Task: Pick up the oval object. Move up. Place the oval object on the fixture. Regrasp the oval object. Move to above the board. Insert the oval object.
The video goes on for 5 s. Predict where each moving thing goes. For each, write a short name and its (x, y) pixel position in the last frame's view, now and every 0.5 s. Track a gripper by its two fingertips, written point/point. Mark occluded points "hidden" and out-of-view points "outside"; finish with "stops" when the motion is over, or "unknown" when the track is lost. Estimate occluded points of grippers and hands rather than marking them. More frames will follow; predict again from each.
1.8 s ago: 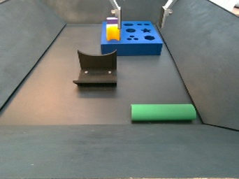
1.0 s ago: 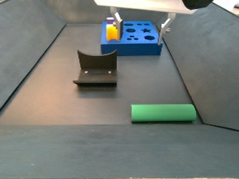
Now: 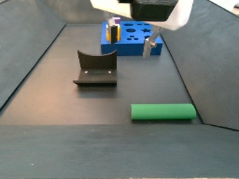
green oval peg: (163, 112) (163, 112) (163, 112) (163, 112) (163, 112) (163, 112) (164, 109) (164, 107) (164, 102) stops
gripper: (115, 44)/(144, 56) (114, 54)/(142, 70) (126, 68)/(148, 87) (130, 80)/(146, 101) (131, 83)/(147, 105) (135, 89)/(151, 111) (138, 93)/(151, 115) (140, 94)/(151, 116) (148, 101)/(154, 112) stops

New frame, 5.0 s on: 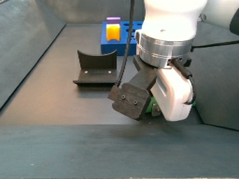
green oval peg: (165, 103) (167, 93) (169, 83) (173, 70) (179, 52) (161, 42) (135, 40) (116, 39) (105, 29) (100, 13) (98, 5)
gripper: (149, 102)/(154, 112) (150, 95)/(156, 105) (151, 83)/(158, 94) (154, 71)/(161, 81) (158, 53)/(166, 63) (142, 44)/(151, 52) (118, 41)/(128, 46) (102, 41)/(113, 45) (91, 25)/(104, 28) (90, 12)/(103, 15) (90, 11)/(104, 12)

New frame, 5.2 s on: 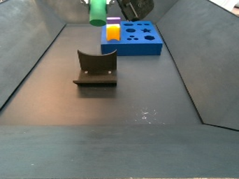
green oval peg: (98, 4) (98, 1) (98, 21) (98, 41) (98, 56) stops
gripper: (91, 11)/(104, 11) (92, 10)/(105, 9) (93, 17)/(106, 17) (93, 39)/(105, 39) (84, 37)/(111, 37) (80, 16)/(110, 17) (90, 10)/(121, 10) (107, 11)/(137, 11) (121, 24)/(148, 27) (123, 37)/(146, 42) (125, 39)/(144, 44)

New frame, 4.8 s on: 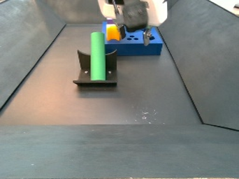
blue board with shaped holes: (131, 38) (131, 38) (131, 38) (131, 38) (131, 38) (131, 38) (131, 38) (126, 38) (122, 39) (119, 39) (115, 39)
yellow arch block: (113, 33) (113, 33) (113, 33) (113, 33) (113, 33) (113, 33) (112, 32) (106, 32) (102, 32) (98, 32) (95, 31)
purple rectangular block: (114, 24) (114, 24) (114, 24) (114, 24) (114, 24) (114, 24) (113, 24) (110, 24) (107, 24) (104, 24) (102, 24)
gripper: (124, 38)/(145, 43) (126, 40)/(142, 43) (128, 43)/(137, 40) (132, 45)/(134, 35) (135, 46)/(134, 35) (134, 46)/(135, 35) (127, 46)/(129, 35) (118, 45)/(118, 35) (112, 46)/(110, 35) (107, 46)/(105, 35) (104, 46)/(100, 35)

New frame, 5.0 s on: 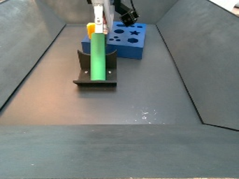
green oval peg: (98, 56) (96, 50) (94, 43) (90, 21) (86, 2) (83, 0) hidden hidden hidden hidden hidden
gripper: (104, 46)/(100, 35) (101, 46)/(97, 35) (99, 33)/(97, 26) (96, 12)/(93, 0) outside outside outside outside outside outside outside

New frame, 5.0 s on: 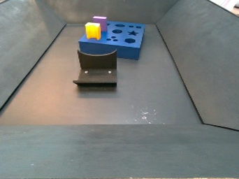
green oval peg: hidden hidden (130, 0) (129, 0) (128, 0) (126, 0) (124, 1) (121, 4) (121, 7) (120, 10) (120, 13)
yellow arch block: (93, 31) (93, 31) (93, 31) (93, 31) (93, 31) (93, 31) (93, 31) (93, 31) (93, 31) (96, 30) (98, 30)
gripper: outside outside outside outside outside outside outside outside outside outside outside/(118, 2)

